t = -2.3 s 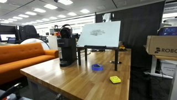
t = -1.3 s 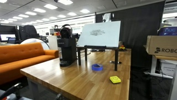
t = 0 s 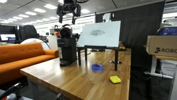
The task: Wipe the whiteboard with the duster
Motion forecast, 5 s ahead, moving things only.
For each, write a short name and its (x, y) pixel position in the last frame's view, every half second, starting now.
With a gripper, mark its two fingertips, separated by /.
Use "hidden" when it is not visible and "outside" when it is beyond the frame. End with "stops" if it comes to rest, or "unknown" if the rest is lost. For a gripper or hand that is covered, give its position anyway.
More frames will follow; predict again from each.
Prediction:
gripper: (74, 24)/(61, 23) (89, 35)/(75, 34) (109, 50)/(94, 48) (118, 52)/(103, 52) (118, 53)/(103, 52) (116, 62)/(101, 61) (119, 68)/(105, 67) (124, 72)/(111, 73) (123, 73)/(111, 76) (121, 74)/(110, 76) (121, 74)/(110, 77)

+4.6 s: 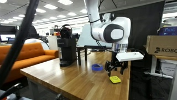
yellow duster: (115, 80) (115, 80) (115, 80) (115, 80) (115, 80) (115, 80) (115, 80) (115, 70) (116, 58) (114, 49) (111, 43)
gripper: (121, 74)/(110, 76) (121, 75)/(110, 77) (120, 76)/(109, 78) (119, 77)/(108, 79) (119, 77)/(108, 79) (119, 79)/(108, 81) (119, 80)/(111, 82) (119, 80)/(112, 81) (120, 62)/(114, 63) (117, 48)/(111, 50) (114, 42)/(108, 44)

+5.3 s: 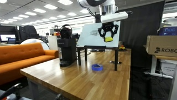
yellow duster: (108, 39) (108, 39) (108, 36) (107, 34) (106, 32) (104, 31) (104, 32) (101, 34) (99, 33) (101, 32) (103, 32)
gripper: (112, 40)/(105, 41) (112, 39)/(106, 41) (111, 36)/(106, 38) (111, 34)/(105, 36) (109, 32)/(104, 34) (107, 31)/(102, 33) (107, 32)/(101, 34) (104, 34)/(99, 36) (101, 34)/(96, 36) (103, 31)/(98, 32) (106, 32)/(101, 34)

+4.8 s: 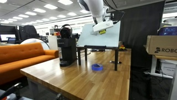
yellow duster: (102, 32) (103, 33) (104, 34) (102, 34) (97, 34) (96, 35) (96, 34) (97, 34) (98, 33) (99, 33) (101, 33)
gripper: (105, 32)/(100, 33) (107, 34)/(102, 36) (107, 34)/(102, 36) (105, 34)/(100, 36) (99, 34)/(95, 36) (96, 35)/(91, 37) (97, 35)/(93, 37) (98, 34)/(94, 36) (99, 33)/(95, 35) (101, 32)/(97, 34) (104, 32)/(100, 35)

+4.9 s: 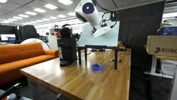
yellow duster: (101, 33) (102, 32) (100, 32) (97, 33) (95, 33) (97, 34) (102, 34) (102, 33) (101, 33) (97, 33) (93, 33)
gripper: (104, 32)/(99, 35) (105, 32)/(100, 35) (103, 32)/(98, 34) (99, 32)/(95, 34) (97, 32)/(93, 35) (99, 33)/(95, 36) (104, 33)/(100, 35) (105, 32)/(101, 35) (103, 32)/(99, 35) (98, 32)/(94, 35) (95, 32)/(91, 35)

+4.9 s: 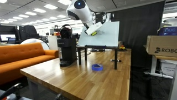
yellow duster: (94, 33) (93, 33) (97, 32) (100, 31) (99, 31) (97, 31) stops
gripper: (95, 32)/(92, 35) (94, 32)/(90, 35) (98, 32)/(94, 35) (102, 30)/(98, 33) (101, 30)/(97, 33) (98, 31)/(94, 34) (97, 31)/(93, 34) (100, 31)/(96, 33) (101, 31)/(96, 34) (100, 31)/(95, 33) (100, 30)/(95, 32)

